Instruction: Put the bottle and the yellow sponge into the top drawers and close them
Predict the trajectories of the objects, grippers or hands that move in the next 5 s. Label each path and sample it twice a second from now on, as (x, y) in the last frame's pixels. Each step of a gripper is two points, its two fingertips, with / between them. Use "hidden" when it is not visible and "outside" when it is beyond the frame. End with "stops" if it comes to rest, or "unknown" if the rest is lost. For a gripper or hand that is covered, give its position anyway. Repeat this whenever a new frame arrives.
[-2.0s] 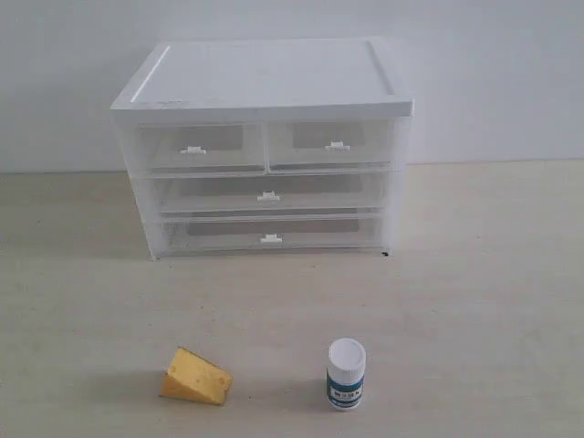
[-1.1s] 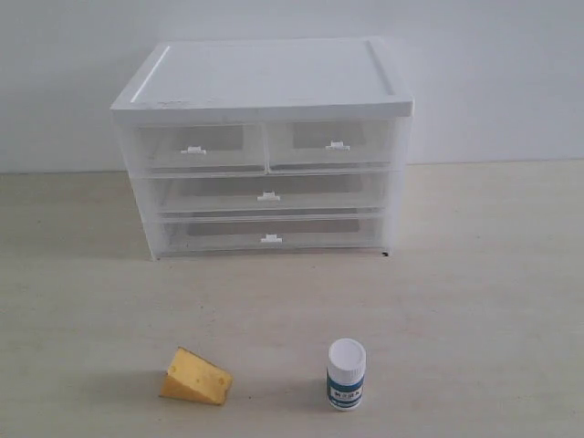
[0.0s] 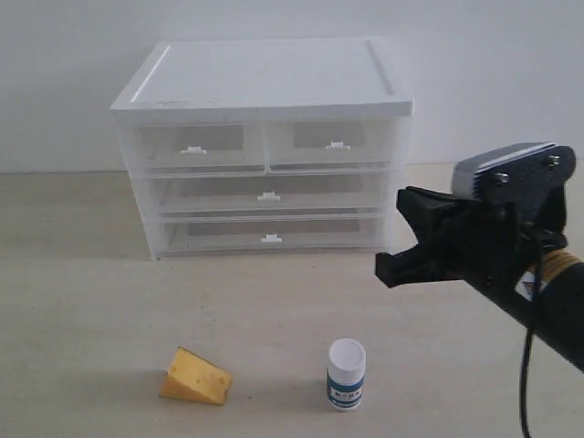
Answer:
small clear plastic drawer: (332, 143) (332, 143) (332, 143) (332, 143) (332, 143) (332, 143) (332, 144) (333, 146) (335, 153) (338, 160) (341, 167)
robot's right gripper: (403, 196)/(403, 196) (322, 193)/(333, 190) (302, 171)/(357, 163) (303, 165)/(357, 157) (313, 149)/(368, 142) (326, 149)/(368, 144) (329, 151)/(351, 148) (322, 160)/(346, 157) (325, 168)/(350, 166) (339, 187)/(365, 184) (328, 200)/(354, 197)

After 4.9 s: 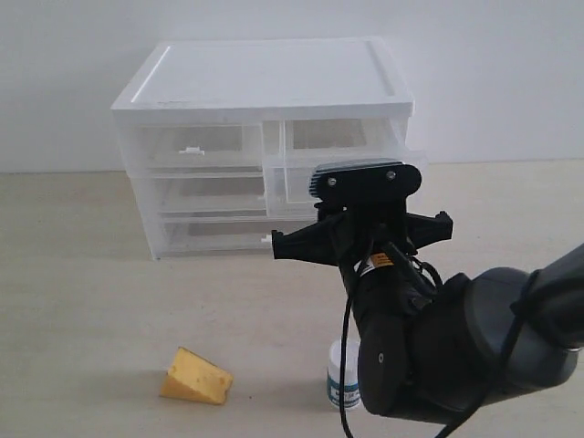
white bottle with blue label: (346, 374) (346, 374) (346, 374) hidden hidden (346, 374) (346, 374) (346, 374) (346, 374) (347, 372) (336, 293)
small clear plastic drawer: (340, 165) (342, 174) (344, 183) stops
robot's right gripper: (328, 198)/(353, 194) (323, 210)/(350, 207) (330, 231)/(358, 227) (312, 265)/(364, 255) (322, 312)/(324, 311) (308, 339)/(308, 339) (359, 344)/(396, 314) (333, 378)/(373, 346) (318, 369)/(357, 341) (327, 372)/(354, 353) (315, 278)/(345, 257)

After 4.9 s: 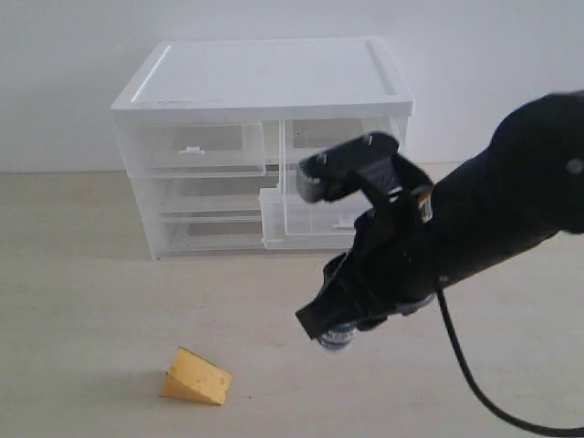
white bottle with blue label: (342, 319) (311, 185) (349, 137) (335, 173) (329, 194) (330, 194) (330, 194) (349, 193) (366, 203) (372, 207) (373, 202)
robot's right gripper: (321, 312)/(350, 291) (304, 155)/(335, 154) (344, 109)/(370, 125) (335, 138)/(358, 154) (332, 136)/(364, 152) (294, 159)/(294, 159) (298, 175)/(298, 175) (328, 173)/(328, 173) (354, 169)/(354, 169) (373, 168)/(373, 168) (357, 253)/(357, 253)

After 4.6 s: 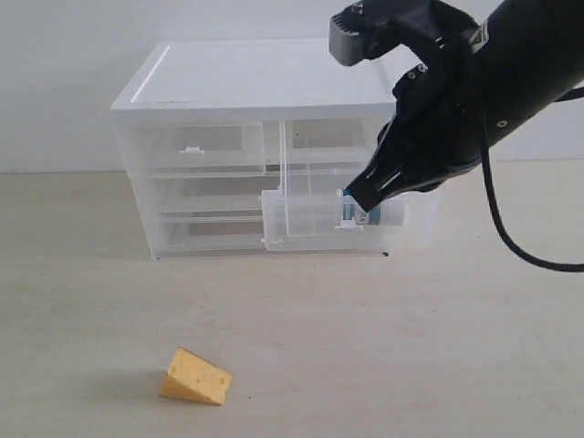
white bottle with blue label: (372, 207) (373, 200) (373, 193) hidden hidden hidden (357, 136) stops
small clear plastic drawer: (346, 185) (347, 181) (347, 178) (343, 167) (336, 153) (333, 145) stops
robot's right gripper: (372, 184)/(372, 184) (359, 261)/(359, 261) (371, 221)/(371, 221) (368, 182)/(368, 182) (351, 158)/(351, 158) (352, 134)/(352, 134) (383, 123)/(383, 123) (466, 171)/(466, 171) (554, 80)/(554, 80) outside outside

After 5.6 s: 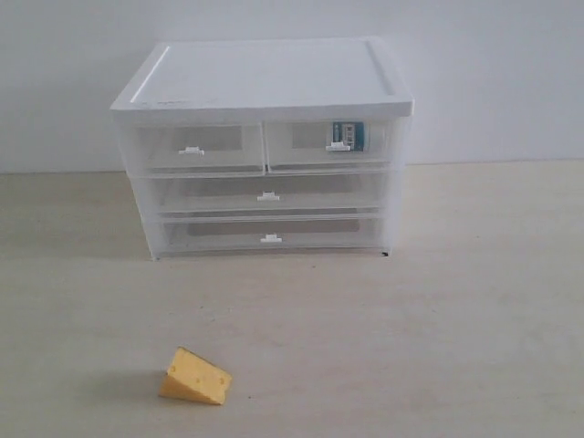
small clear plastic drawer: (196, 147) (196, 147) (196, 147) (196, 147) (196, 147) (196, 147) (196, 147) (196, 147) (196, 148) (194, 156) (187, 170)
robot's left gripper: outside outside outside outside (107, 164)/(107, 157) (177, 177)/(177, 141) (188, 169)/(186, 134) (189, 155)/(189, 144) (188, 156)/(188, 152) (187, 169)/(187, 166) (177, 194)/(177, 191)

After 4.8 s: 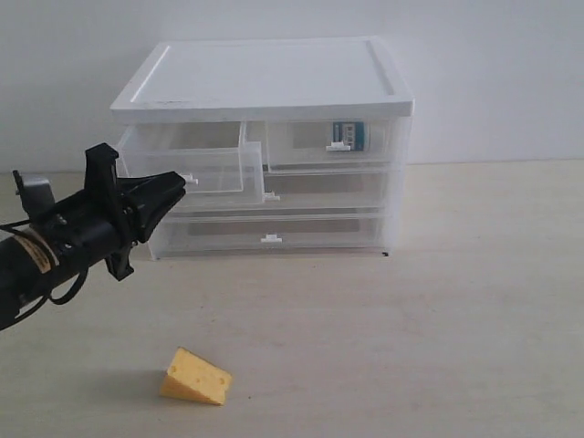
small clear plastic drawer: (190, 164) (183, 179) (181, 189) (180, 191) stops
robot's left gripper: (181, 184)/(181, 180) (168, 212)/(168, 208) (167, 233)/(168, 230) (196, 281)/(202, 261) (126, 43)/(127, 42) outside outside (69, 270)/(71, 276) (131, 369)/(131, 375) (167, 356)/(161, 434) (189, 350)/(175, 428)

